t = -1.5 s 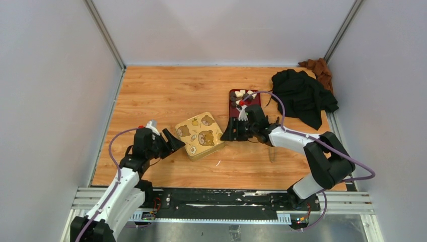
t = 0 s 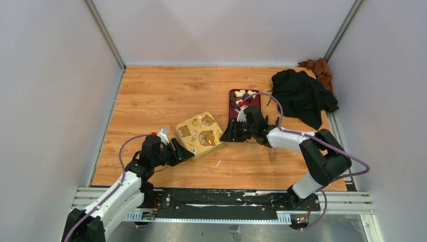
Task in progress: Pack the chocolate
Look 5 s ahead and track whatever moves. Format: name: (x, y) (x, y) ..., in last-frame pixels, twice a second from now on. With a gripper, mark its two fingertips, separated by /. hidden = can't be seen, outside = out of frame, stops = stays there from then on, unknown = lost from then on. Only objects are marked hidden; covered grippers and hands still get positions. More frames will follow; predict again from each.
robot's left gripper: (188, 159)/(193, 156) (190, 159)/(193, 157) (196, 157)/(202, 153) (191, 160)/(200, 153) (196, 156)/(204, 149) (197, 153)/(204, 145) (194, 152)/(200, 145) (196, 152)/(201, 147) (197, 154)/(200, 151) (190, 154)/(196, 149) (177, 137)/(188, 132)
robot's right gripper: (220, 140)/(226, 140) (219, 138)/(225, 137) (223, 121)/(232, 120) (230, 144)/(240, 146) (221, 145)/(230, 149) (217, 133)/(226, 138) (210, 142)/(217, 147) (204, 149)/(210, 153) (204, 152)/(209, 156) (204, 150)/(208, 153) (226, 138)/(234, 140)

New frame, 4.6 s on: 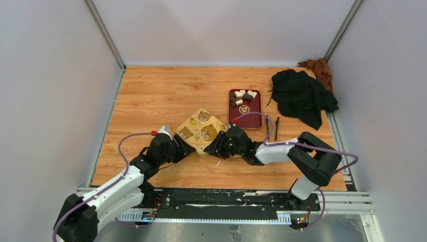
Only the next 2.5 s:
robot's left gripper: (189, 153)/(195, 149) (177, 137)/(188, 132) (176, 131)/(189, 127) (171, 132)/(186, 128) (141, 117)/(163, 114) (112, 128)/(135, 122)
robot's right gripper: (205, 150)/(209, 152) (227, 135)/(235, 138) (225, 128)/(231, 129) (227, 137)/(231, 138) (258, 120)/(273, 120) (304, 121)/(329, 125)

